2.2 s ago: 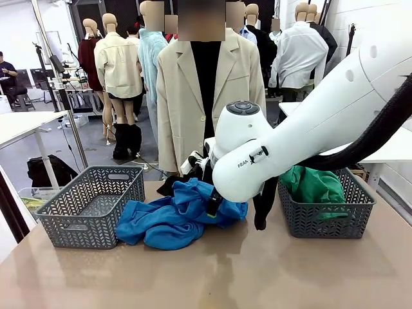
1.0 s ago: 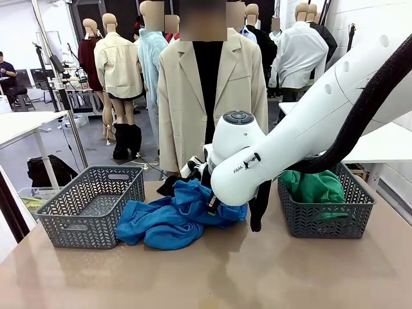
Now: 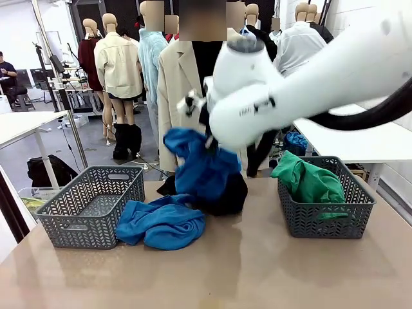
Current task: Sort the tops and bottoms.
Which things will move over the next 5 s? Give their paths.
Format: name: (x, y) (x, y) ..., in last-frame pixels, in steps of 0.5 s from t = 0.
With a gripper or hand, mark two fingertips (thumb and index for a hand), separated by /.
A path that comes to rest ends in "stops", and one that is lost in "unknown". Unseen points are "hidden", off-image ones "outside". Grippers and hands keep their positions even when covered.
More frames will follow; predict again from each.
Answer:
crumpled blue garment: (202, 164) (200, 90) (201, 78) (201, 78) (201, 79) (201, 79) (201, 79) (201, 79) (160, 105) (109, 138) (98, 168)
hand on the left: (177, 182)/(173, 188) (177, 182)/(173, 188) (175, 182)/(171, 187) (151, 171)/(144, 175) (102, 137)/(91, 144) (99, 140)/(88, 149) (103, 139)/(93, 147) (106, 137)/(97, 145) (109, 137)/(100, 144) stops
hand on the right: (253, 180)/(257, 186) (253, 180)/(257, 186) (252, 180)/(256, 186) (249, 180)/(253, 186) (247, 178)/(250, 184) (243, 175)/(246, 180) (245, 175)/(248, 181) (247, 176)/(251, 181) (250, 177)/(254, 182) (252, 178)/(256, 184) (253, 178)/(256, 184)
robot's right gripper: (211, 146)/(209, 148) (209, 66)/(206, 69) (209, 68)/(206, 70) (208, 65)/(205, 68) (208, 66)/(205, 68) (208, 66)/(205, 68) (208, 66)/(205, 68) (208, 66)/(205, 68) (170, 93)/(166, 94) (113, 131)/(109, 131) (109, 165)/(105, 165)

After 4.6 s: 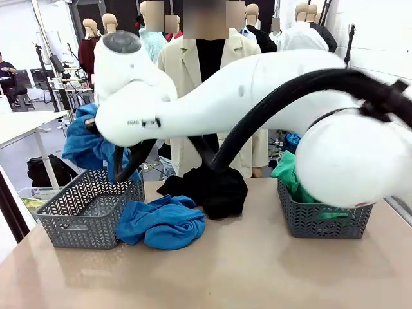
crumpled blue garment: (99, 144) (97, 174) (95, 193) (91, 205) stops
hand on the left: (113, 136)/(103, 144) (112, 136)/(102, 144) (110, 136)/(100, 144) (108, 136)/(99, 144) (109, 136)/(100, 145) (126, 150)/(118, 157) (148, 167)/(140, 172) (166, 178)/(160, 183) (174, 180)/(170, 186) stops
robot's right gripper: (110, 138)/(106, 138) (108, 171)/(104, 171) (103, 192)/(98, 192) (113, 180)/(93, 182) (102, 159)/(67, 161) (105, 158)/(70, 160) (149, 127)/(121, 134) (270, 75)/(245, 94) (293, 76)/(267, 97) (310, 80)/(283, 99) (403, 95)/(361, 109)

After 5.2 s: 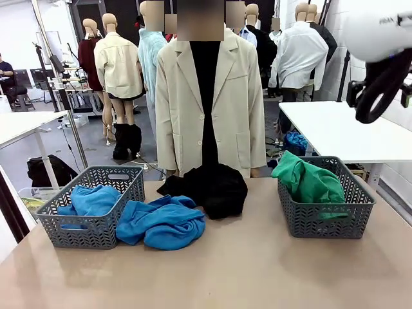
robot's left gripper: outside outside outside (95, 145)/(74, 130) (95, 141)/(73, 127) (132, 180)/(116, 166) (155, 223)/(145, 204) (155, 227)/(146, 207) (157, 234)/(148, 213) (165, 245)/(158, 224) (162, 243)/(156, 221)
robot's right gripper: (406, 105)/(364, 116) outside/(373, 137) outside/(380, 140) stops

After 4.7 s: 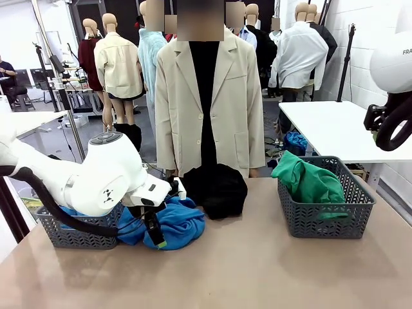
blue t-shirt: (161, 223) (161, 223) (162, 223) (163, 222) (168, 214) (177, 175) (199, 135) (204, 135) stops
hand on the left: (174, 181)/(169, 187) (173, 181)/(169, 187) (173, 181)/(169, 187) (173, 181)/(169, 187) (173, 181)/(169, 187) (173, 181)/(169, 187) (172, 181)/(167, 186) (150, 170)/(143, 174) (95, 136)/(83, 138) (83, 129)/(69, 131) (88, 132)/(75, 136)
hand on the right: (250, 179)/(254, 185) (250, 179)/(254, 185) (250, 179)/(254, 185) (250, 179)/(254, 185) (251, 179)/(254, 185) (251, 179)/(254, 185) (251, 179)/(254, 185) (251, 179)/(254, 185) (247, 176)/(250, 182) (242, 172)/(245, 178) (243, 173)/(246, 179)
robot's left gripper: (164, 246)/(158, 224) (161, 244)/(156, 223) (161, 237)/(159, 227) (162, 234)/(161, 232) (167, 212)/(166, 211) (168, 123)/(167, 122) (194, 77)/(193, 76) (196, 81)/(194, 80) stops

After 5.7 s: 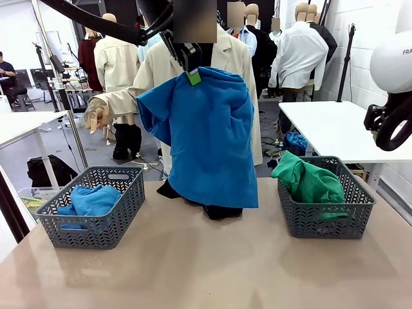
blue t-shirt: (203, 136) (144, 110) (87, 102) (54, 152) (59, 165) (67, 172) (76, 178) (83, 189) (84, 192) stops
hand on the left: (99, 127)/(91, 134) (102, 126)/(94, 132) (105, 125)/(96, 130) (106, 125)/(97, 129) (107, 125)/(98, 130) (108, 125)/(99, 130) (109, 126)/(100, 131) (110, 126)/(102, 131) (110, 126)/(103, 131) (117, 132)/(109, 138) (133, 148)/(125, 154)
robot's left gripper: (196, 82)/(194, 80) (150, 38)/(149, 36) (63, 57)/(61, 55) (31, 112)/(29, 111) (39, 120)/(36, 119) (51, 127)/(49, 127) (69, 148)/(67, 148) (86, 172)/(83, 172) (85, 155)/(71, 156) (58, 129)/(33, 127) (61, 135)/(36, 132)

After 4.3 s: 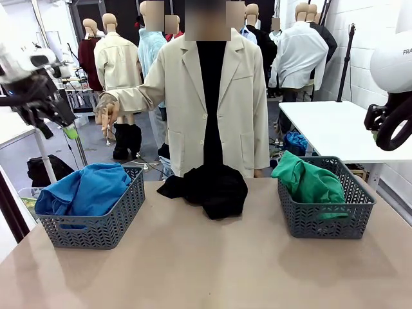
hand on the left: (111, 126)/(103, 131) (127, 142)/(119, 147) (142, 158)/(135, 164) (156, 167)/(149, 173) (169, 174)/(163, 180) (179, 180)/(175, 186) stops
robot's left gripper: (74, 139)/(53, 139) (56, 131)/(31, 129) (61, 133)/(36, 131) outside outside stops
robot's right gripper: outside/(379, 140) outside/(379, 140) outside/(379, 140) (326, 113)/(299, 124) (240, 129)/(223, 140) (233, 135)/(216, 146) (235, 146)/(219, 157) (241, 176)/(225, 186) (236, 191)/(220, 200) (229, 200)/(214, 209) (225, 201)/(217, 206)

